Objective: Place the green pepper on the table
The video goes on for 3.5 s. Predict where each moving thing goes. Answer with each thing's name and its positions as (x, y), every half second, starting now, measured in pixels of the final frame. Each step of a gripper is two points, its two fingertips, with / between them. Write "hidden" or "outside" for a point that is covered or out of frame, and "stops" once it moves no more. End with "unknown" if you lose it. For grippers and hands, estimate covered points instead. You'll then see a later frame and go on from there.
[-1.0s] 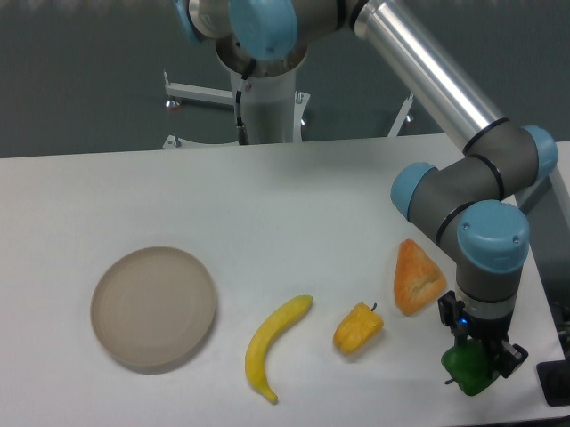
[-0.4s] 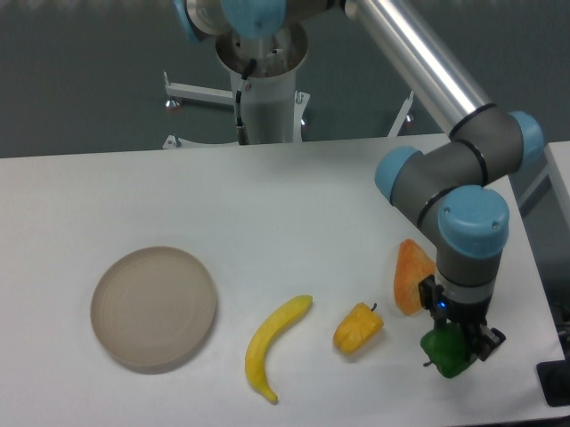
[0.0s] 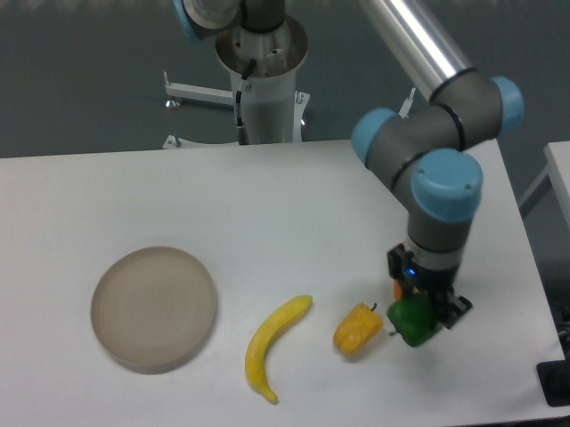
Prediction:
green bell pepper: (413, 319) (360, 260) (327, 239) (322, 242) (317, 244) stops
gripper: (428, 319)/(412, 304) (371, 263)/(358, 248) (338, 245)/(327, 231) (329, 241)/(317, 227) (325, 247)/(314, 234) (334, 255)/(311, 229) (359, 261)/(326, 228) (414, 276)/(376, 242)

